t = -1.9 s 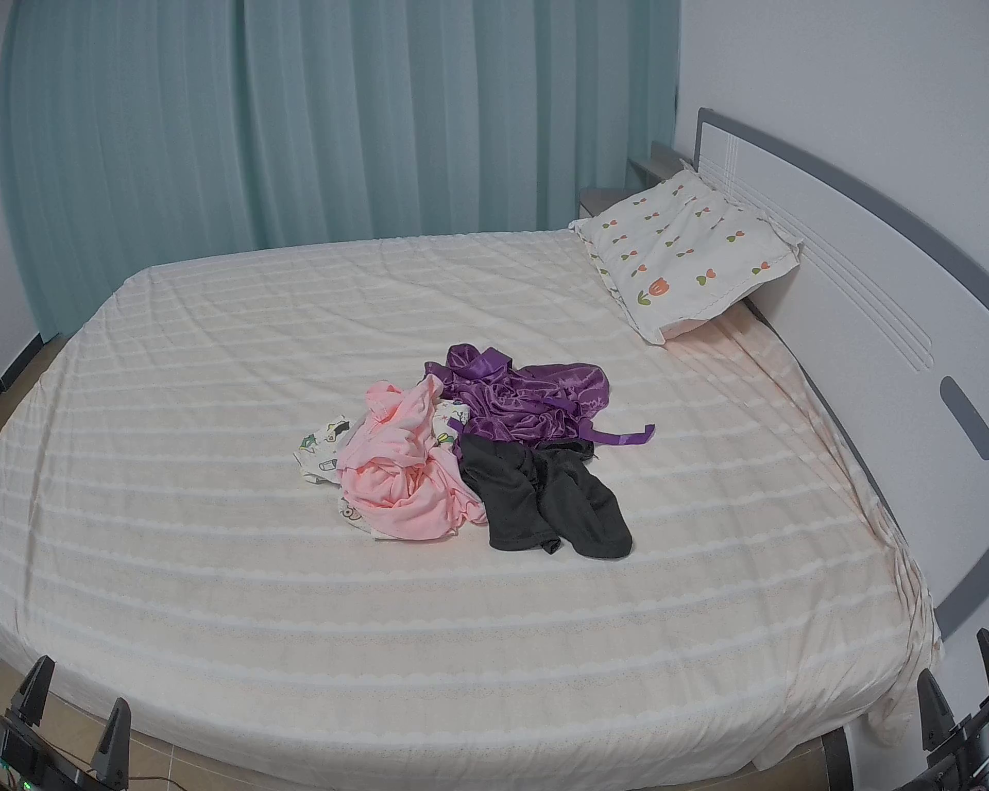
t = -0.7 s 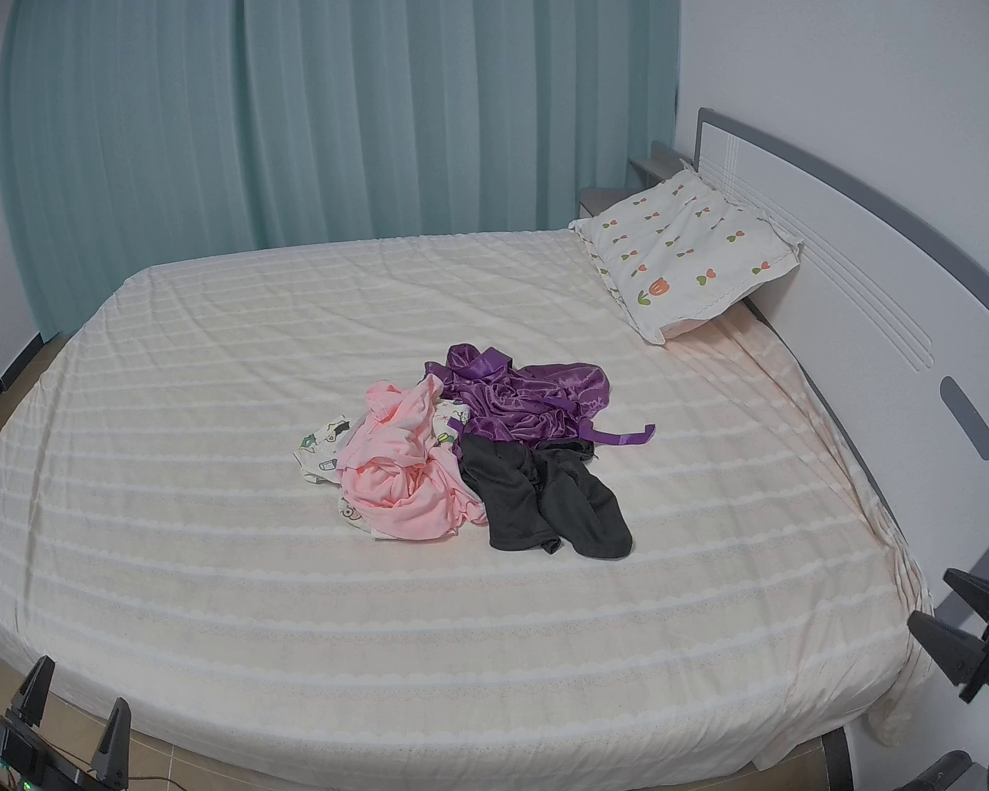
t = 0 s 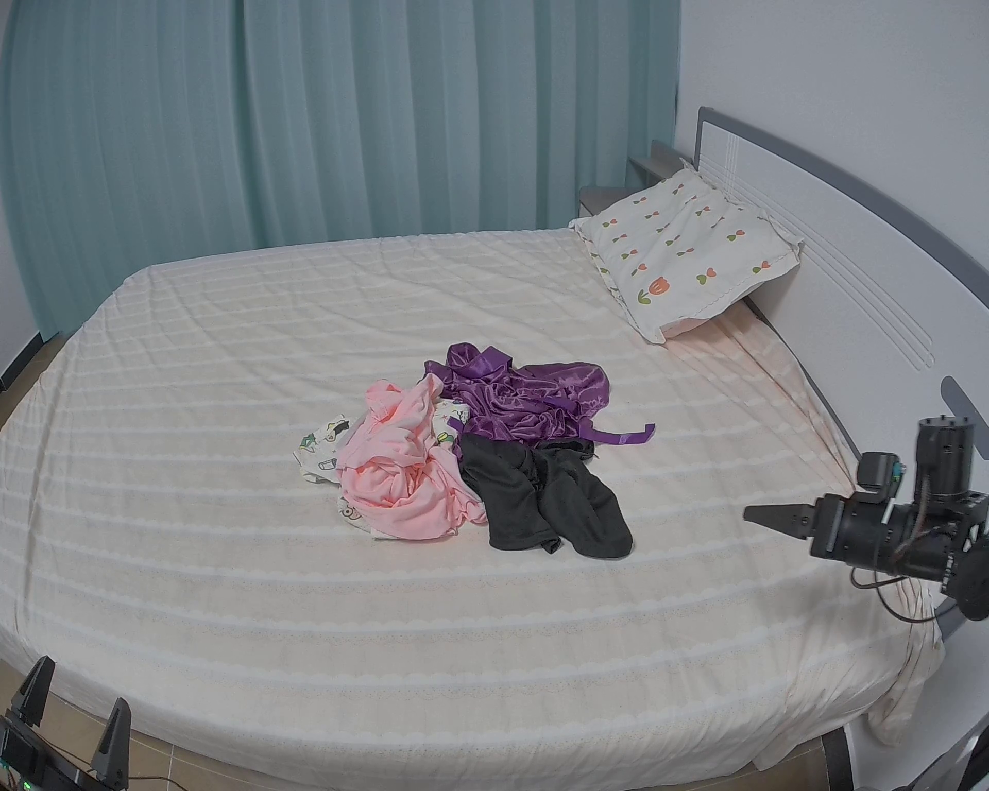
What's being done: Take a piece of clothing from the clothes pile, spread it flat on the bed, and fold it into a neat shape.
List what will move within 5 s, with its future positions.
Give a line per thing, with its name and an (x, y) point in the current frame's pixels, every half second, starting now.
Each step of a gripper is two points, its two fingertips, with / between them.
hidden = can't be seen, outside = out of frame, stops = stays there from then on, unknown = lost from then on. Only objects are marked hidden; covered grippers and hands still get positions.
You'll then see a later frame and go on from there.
black T-shirt: (542, 494) (542, 494) (542, 494) (541, 494) (537, 493) (546, 496) (567, 507) (587, 517) (600, 524) (602, 525) (609, 531)
robot's left gripper: (50, 659)/(121, 699) (50, 659)/(121, 699) (50, 659)/(121, 699) (50, 659)/(121, 700) (50, 659)/(121, 699) (50, 659)/(121, 700) (24, 619)/(90, 672) (128, 568)/(199, 632) (299, 572)/(383, 607) (429, 588)/(512, 598) (435, 596)/(513, 601)
robot's right gripper: (749, 510)/(793, 521) (637, 493)/(688, 516) (598, 516)/(650, 536) (571, 507)/(625, 526) (588, 526)/(593, 528) (621, 525)/(624, 527) (697, 553)/(700, 556) (726, 544)/(727, 547) (734, 541)/(736, 544) (737, 543)/(739, 546) (742, 536)/(743, 539)

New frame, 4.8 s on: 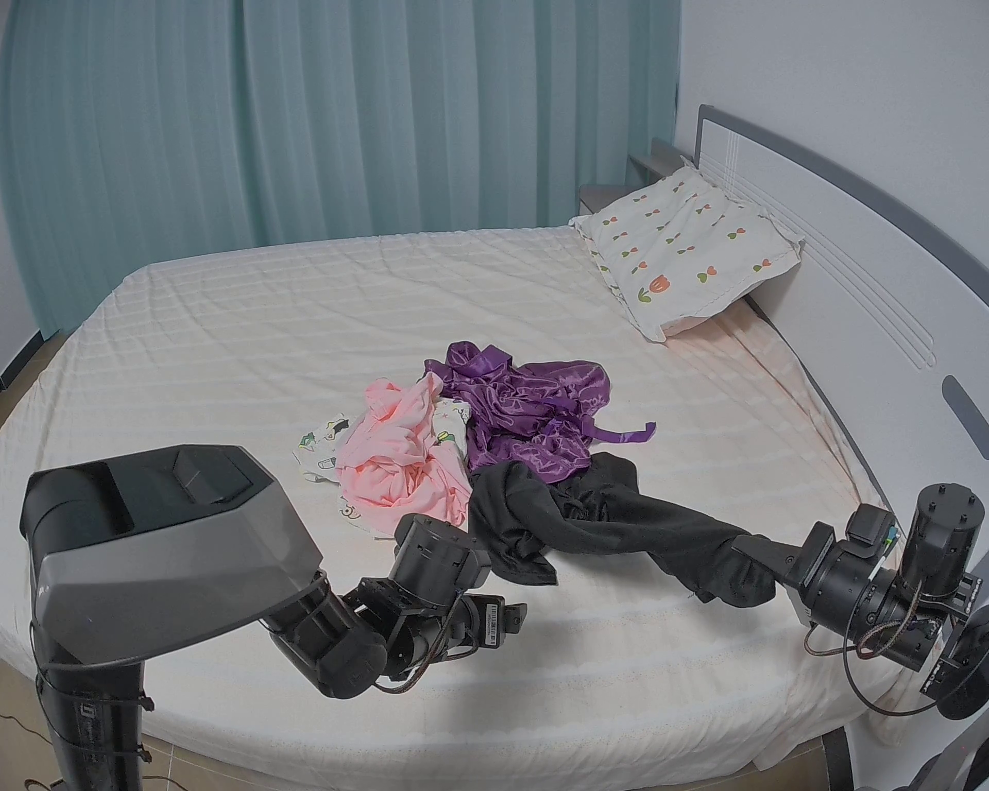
black T-shirt: (603, 525) (618, 539) (618, 544) (615, 545) (598, 535) (581, 524) (533, 572) stops
pink garment: (405, 467) (405, 467) (405, 467) (405, 467) (408, 466) (410, 465) (411, 465) (415, 460) (427, 452) (450, 446) (489, 445)
purple satin garment: (525, 411) (525, 411) (525, 412) (525, 413) (525, 414) (525, 415) (525, 416) (529, 409) (538, 402) (558, 398) (591, 398)
white printed garment: (376, 460) (376, 460) (376, 460) (376, 460) (376, 460) (376, 460) (376, 460) (381, 454) (392, 446) (414, 440) (452, 439)
robot's left gripper: (440, 599)/(519, 606) (449, 565)/(525, 564) (465, 550)/(536, 548) (491, 558)/(496, 558) (459, 547)/(464, 546) (392, 487)/(397, 485) (372, 541)/(376, 538) (382, 571)/(386, 568) (382, 572)/(387, 568) (381, 570)/(385, 566) (373, 565)/(377, 561)
robot's right gripper: (739, 540)/(740, 543) (755, 530)/(756, 533) (753, 539)/(753, 542) (743, 545)/(744, 548) (732, 546)/(734, 549) (753, 417)/(753, 421) (669, 502)/(670, 505) (655, 538)/(657, 540) (658, 536)/(659, 538) (658, 536)/(659, 538) (662, 518)/(664, 520)

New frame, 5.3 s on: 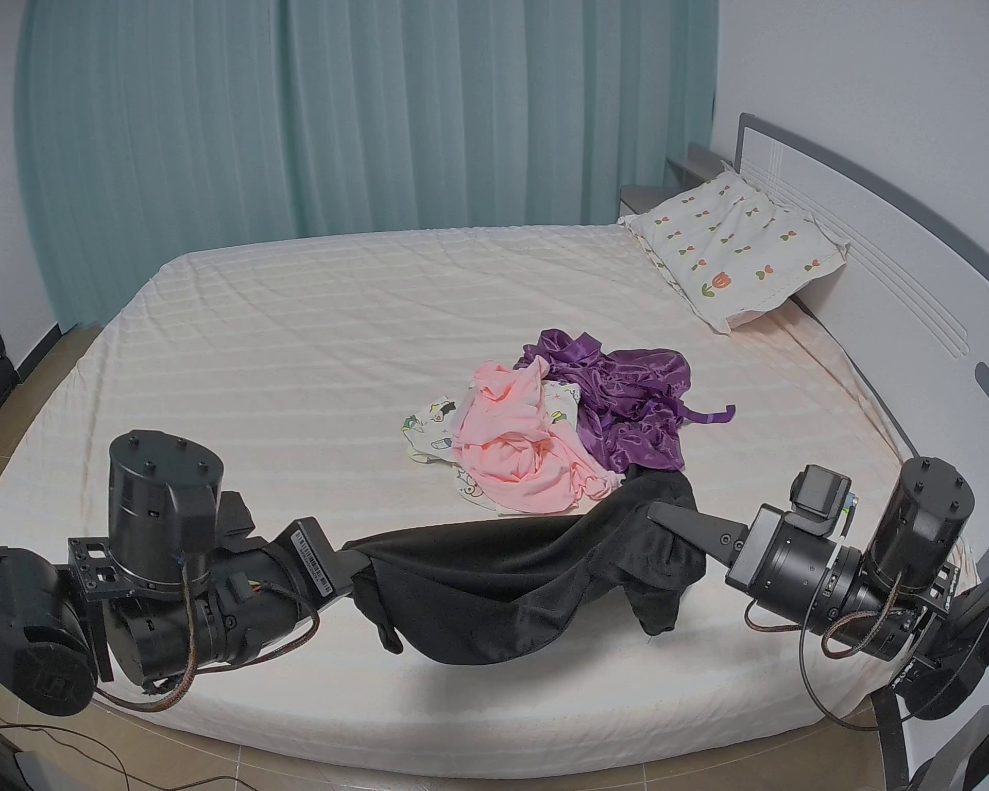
black T-shirt: (529, 573) (538, 573) (538, 573) (543, 585) (548, 598) (568, 586) (596, 558) (587, 525) (578, 493) (570, 523) (562, 569)
pink garment: (525, 445) (584, 442) (640, 437) (683, 437) (726, 437) (735, 419) (720, 388) (720, 385) (720, 382) (733, 407) (749, 439)
purple satin garment: (620, 399) (668, 399) (711, 399) (746, 399) (780, 399) (784, 384) (768, 358) (767, 356) (765, 353) (780, 374) (799, 400)
white printed garment: (485, 439) (544, 437) (601, 436) (646, 436) (690, 436) (700, 418) (686, 389) (686, 387) (686, 384) (698, 408) (712, 439)
robot's left gripper: (360, 562)/(364, 559) (346, 555)/(350, 551) (333, 546)/(337, 542) (329, 550)/(334, 547) (332, 558)/(336, 554) (359, 583)/(364, 580) (370, 530)/(375, 526) (337, 399)/(342, 392) (362, 437)/(366, 431) (377, 436)/(381, 431) (383, 445)/(386, 440)
robot's right gripper: (655, 508)/(657, 510) (639, 482)/(642, 484) (623, 454)/(626, 456) (622, 464)/(625, 466) (657, 480)/(659, 482) (698, 515)/(700, 516) (819, 408)/(818, 412) (887, 133)/(886, 139) (765, 207)/(766, 212) (719, 264)/(721, 268) (683, 311)/(685, 315)

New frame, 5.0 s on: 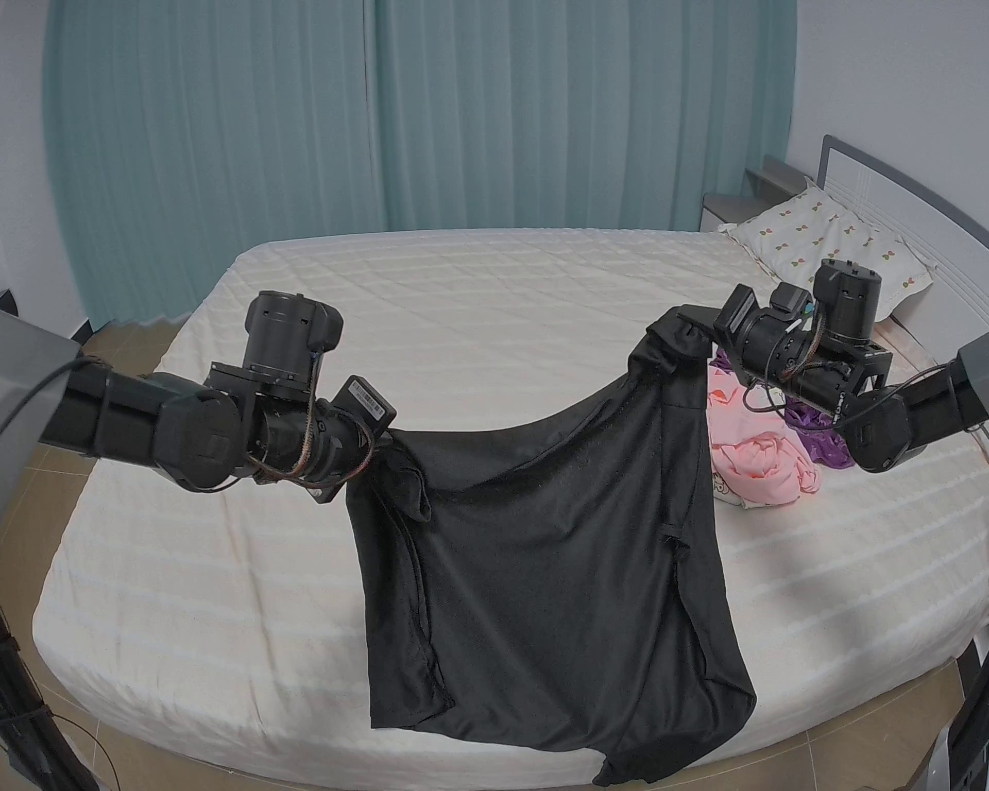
black T-shirt: (562, 569) (556, 630) (556, 630) (556, 630) (556, 630) (556, 630) (556, 628) (556, 619) (556, 609) stops
pink garment: (749, 439) (753, 450) (753, 450) (750, 447) (755, 431) (778, 413) (780, 421) (776, 416) stops
white printed garment: (712, 439) (715, 448) (715, 448) (715, 448) (723, 446) (745, 456) (746, 455) (745, 449) (742, 442) stops
robot's left gripper: (383, 445)/(386, 440) (365, 509)/(411, 455) (336, 526)/(385, 468) (321, 575)/(370, 512) (324, 588)/(370, 521) (324, 589)/(367, 520) (326, 604)/(371, 536) (341, 635)/(390, 571) (363, 559)/(415, 504) (377, 550)/(430, 506) (379, 527)/(386, 521)
robot's right gripper: (683, 311)/(685, 315) (640, 349)/(678, 394) (676, 401)/(715, 443) (702, 474)/(740, 513) (738, 433)/(770, 474) (803, 421)/(828, 463) (775, 497)/(809, 534) (741, 524)/(779, 562) (712, 537)/(749, 575) (706, 545)/(743, 582) (705, 546)/(742, 583)

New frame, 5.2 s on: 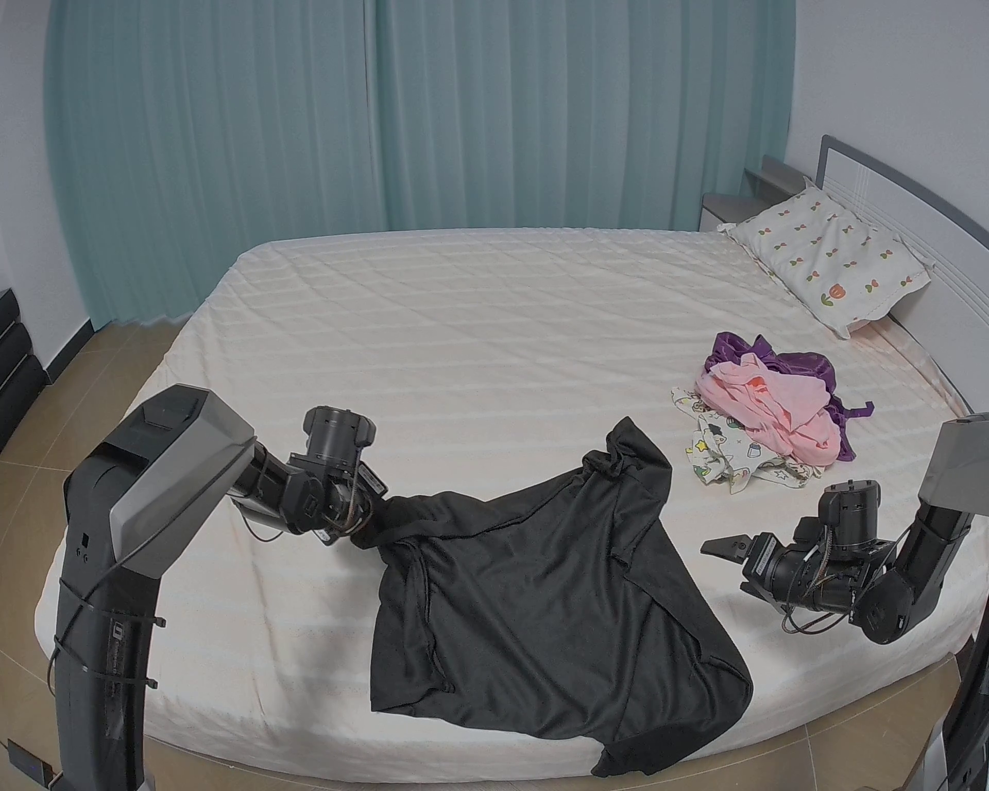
black T-shirt: (555, 607) (541, 595) (535, 595) (529, 595) (525, 595) (525, 595) (525, 595) (528, 595) (530, 595) (530, 595) (542, 593)
robot's left gripper: (357, 505)/(359, 503) (318, 460)/(321, 457) (296, 444)/(303, 435) (282, 493)/(320, 445) (290, 561)/(333, 509) (317, 596)/(356, 535) stops
robot's right gripper: (705, 546)/(742, 583) (704, 547)/(741, 584) (697, 536)/(732, 574) (689, 545)/(729, 580) (653, 551)/(708, 570) (591, 539)/(654, 546) (592, 545)/(655, 550) (679, 502)/(733, 518) (703, 475)/(747, 503) (656, 535)/(706, 551) (713, 541)/(716, 542)

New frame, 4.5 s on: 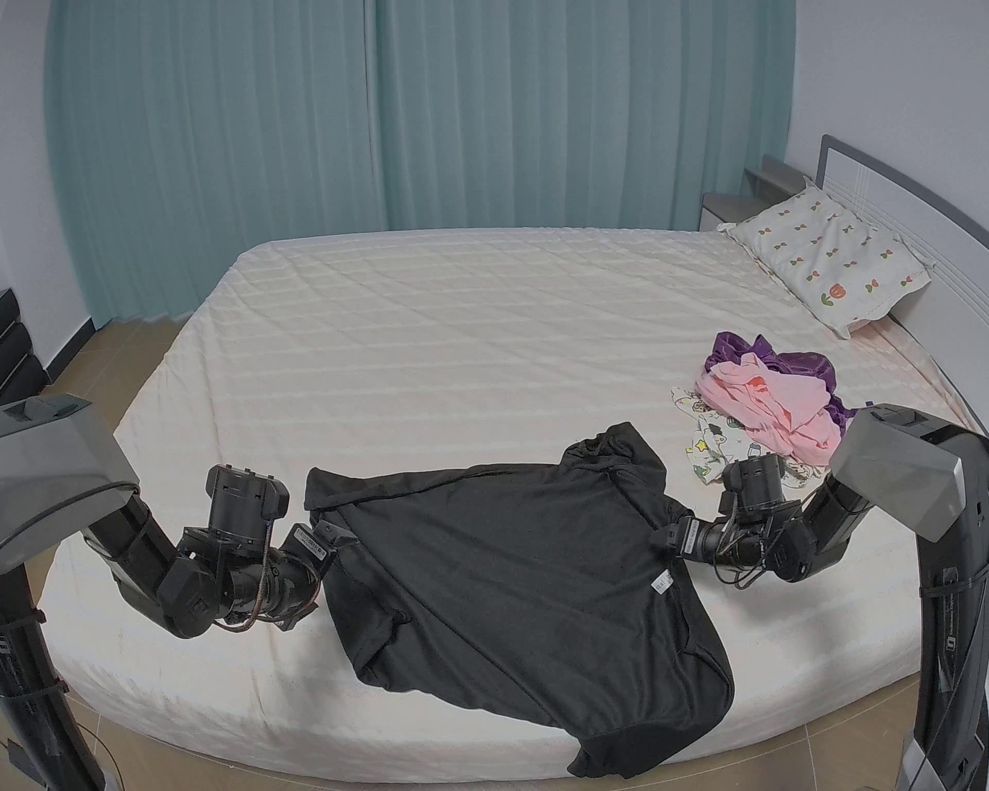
black T-shirt: (530, 595) (542, 593) (550, 588) (555, 582) (559, 578) (559, 578) (556, 579) (550, 579) stops
robot's left gripper: (315, 603)/(353, 541) (315, 603)/(353, 541) (315, 605)/(354, 543) (318, 609)/(358, 548) (338, 610)/(383, 552) (343, 611)/(406, 573) (327, 648)/(400, 633) (254, 681)/(328, 673) (220, 689)/(292, 676) (274, 655)/(341, 627) (264, 681)/(335, 669)
robot's right gripper: (656, 535)/(706, 551) (713, 541)/(716, 542) (733, 495)/(735, 496) (730, 469)/(742, 476) (734, 485)/(773, 513) (749, 505)/(787, 535) (734, 522)/(772, 554) (727, 532)/(767, 563) (723, 539)/(763, 569) (719, 546)/(760, 576) (717, 550)/(758, 578)

